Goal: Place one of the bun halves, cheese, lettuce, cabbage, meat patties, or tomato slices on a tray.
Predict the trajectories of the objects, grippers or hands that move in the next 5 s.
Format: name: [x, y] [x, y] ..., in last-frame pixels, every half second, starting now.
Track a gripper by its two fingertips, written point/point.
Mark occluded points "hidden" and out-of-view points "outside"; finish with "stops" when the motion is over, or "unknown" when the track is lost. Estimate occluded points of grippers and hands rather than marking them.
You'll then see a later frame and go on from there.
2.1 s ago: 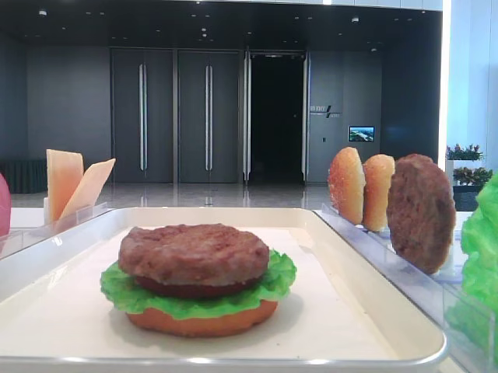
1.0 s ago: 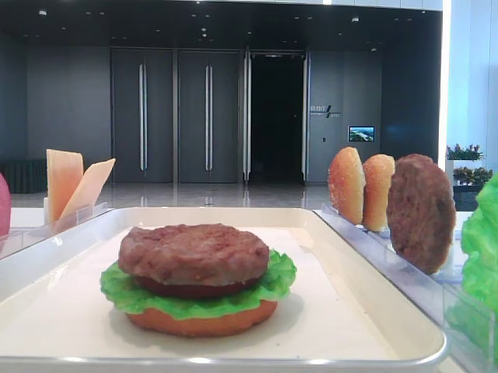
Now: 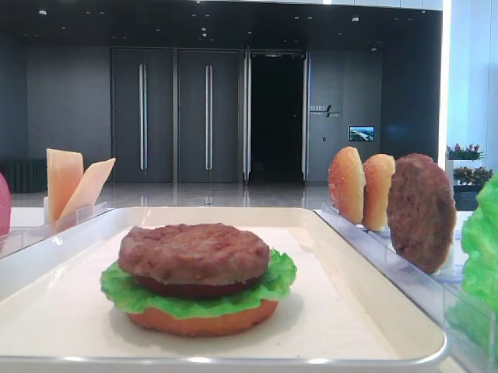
pale orange cheese slice: [83, 196] [83, 196] [83, 196] [83, 196] [83, 196] [83, 196] [83, 196] [83, 196] [83, 196] [84, 195] [94, 173]
black robot gripper: outside [0, 103]/[11, 102] [0, 117]/[22, 116] [0, 119]/[17, 118] [16, 119]/[41, 118] [46, 119]/[91, 117] [75, 118]/[142, 117] [70, 144]/[135, 146] [66, 168]/[130, 174] [74, 179]/[117, 184] [95, 158]/[102, 159]

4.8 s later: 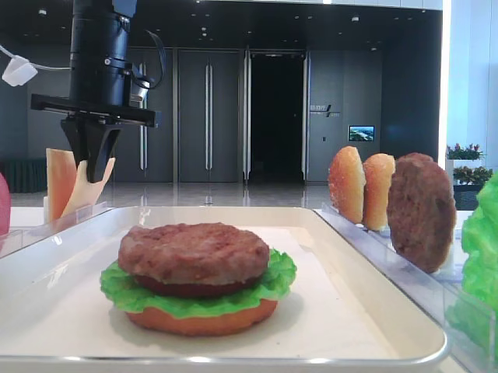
pale orange cheese slice: [85, 194] [114, 131] [119, 122] [150, 110] [185, 126] [189, 175] [190, 188] [183, 197] [175, 215] [171, 235] [171, 235]
black robot gripper: [87, 180]/[94, 182] [110, 113]/[117, 113] [110, 95]/[119, 95] [130, 75]/[143, 72] [155, 87]/[172, 82] [158, 139]/[175, 136] [159, 154]/[176, 151] [151, 166]/[166, 164] [120, 209]/[171, 161] [84, 216]/[163, 152] [46, 161]/[122, 120]

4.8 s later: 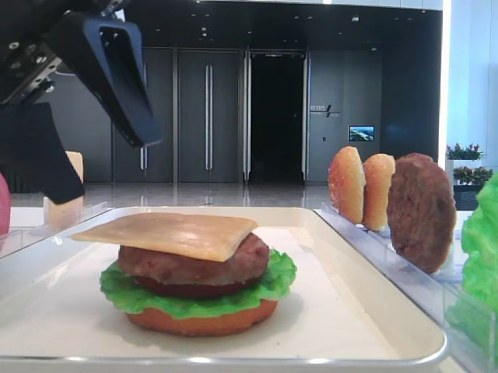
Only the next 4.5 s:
black robot gripper: [70, 198]/[149, 142] [13, 110]/[85, 89] outside outside outside outside outside outside outside outside

